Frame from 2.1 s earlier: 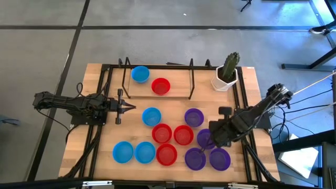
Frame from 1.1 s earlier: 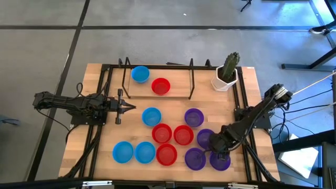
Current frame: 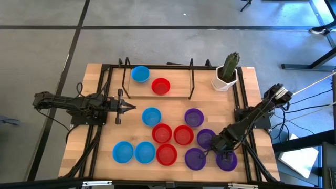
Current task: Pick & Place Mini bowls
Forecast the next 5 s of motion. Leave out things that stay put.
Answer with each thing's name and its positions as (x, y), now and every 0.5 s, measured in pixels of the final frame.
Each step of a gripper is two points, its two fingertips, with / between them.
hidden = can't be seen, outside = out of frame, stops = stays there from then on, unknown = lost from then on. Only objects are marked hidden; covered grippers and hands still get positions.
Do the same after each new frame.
purple mini bowl: (226, 160) (217, 164) (193, 110) (175, 67) (175, 73) (177, 77) stops
robot's right gripper: (225, 153)/(225, 153) (211, 154)/(211, 153) (187, 98)/(187, 98) (177, 55)/(177, 55) (175, 62)/(175, 62) (176, 67)/(176, 67) (178, 69)/(178, 68) (179, 67)/(179, 64) (177, 69)/(177, 67) (175, 85)/(175, 85) (177, 88)/(177, 88)

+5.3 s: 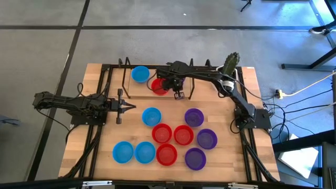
robot's right gripper: (176, 88)/(176, 88) (175, 86)/(175, 86) (175, 84)/(175, 84) (177, 90)/(177, 90) (169, 97)/(169, 97) (200, 108)/(199, 108) (210, 110)/(210, 110) (218, 115)/(218, 115) (211, 118)/(211, 118) (208, 113)/(208, 112) (210, 119)/(209, 119)

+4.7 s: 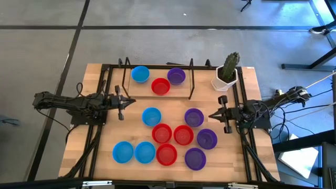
blue mini bowl: (152, 117) (152, 117) (152, 117) (152, 117) (152, 117) (152, 117) (152, 117) (152, 117) (152, 116) (150, 114) (145, 106)
robot's left gripper: (136, 100)/(136, 101) (136, 100)/(136, 101) (136, 100)/(136, 101) (135, 98)/(135, 98) (135, 107)/(135, 107) (144, 123)/(144, 123) (151, 123)/(150, 128) (149, 120)/(147, 126) (148, 120)/(146, 126) (146, 119)/(145, 122) (144, 115)/(144, 115)

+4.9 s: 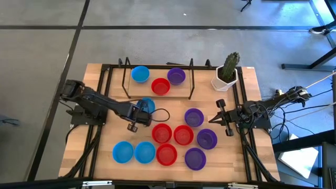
blue mini bowl: (145, 107) (144, 104) (137, 90) (138, 77) (141, 72) hidden hidden hidden hidden hidden (142, 77)
robot's left gripper: (143, 116)/(143, 116) (142, 114)/(142, 114) (135, 103)/(135, 104) (143, 84)/(143, 84) (144, 79)/(144, 79) (144, 79)/(144, 79) (144, 80)/(144, 80) (143, 81)/(143, 81) (144, 82)/(144, 83) (143, 80)/(144, 84) (145, 90)/(144, 93)

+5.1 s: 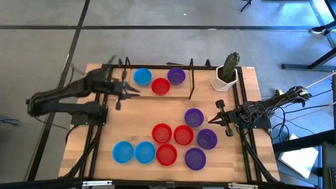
red mini bowl: (183, 135) (183, 135) (183, 135) (183, 135) (183, 135) (185, 137) (184, 136) (184, 132) (193, 127) (197, 120) (183, 108)
robot's left gripper: (140, 92)/(140, 94) (131, 97)/(131, 97) (132, 100)/(132, 100) stops
robot's right gripper: (209, 123)/(209, 123) (209, 123)/(209, 123) (201, 118)/(201, 117) (182, 132)/(182, 131) (177, 132)/(174, 126) (179, 133)/(177, 127) (178, 130)/(177, 127) (176, 124)/(176, 124) (187, 118)/(187, 118) (202, 114)/(202, 113) (198, 103)/(198, 103)

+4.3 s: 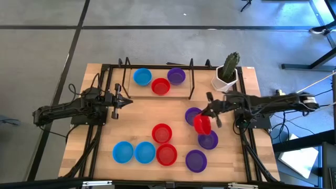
red mini bowl: (202, 124) (188, 112) (175, 100) (163, 90) (159, 86) stops
robot's right gripper: (199, 114)/(199, 114) (202, 108)/(201, 108) (183, 93)/(183, 93) (161, 79)/(161, 78) (160, 76)/(160, 76) (160, 77)/(160, 77) (159, 76)/(160, 73) (158, 68)/(160, 65) (161, 69)/(161, 69) (160, 71)/(160, 71) (160, 67)/(160, 67)

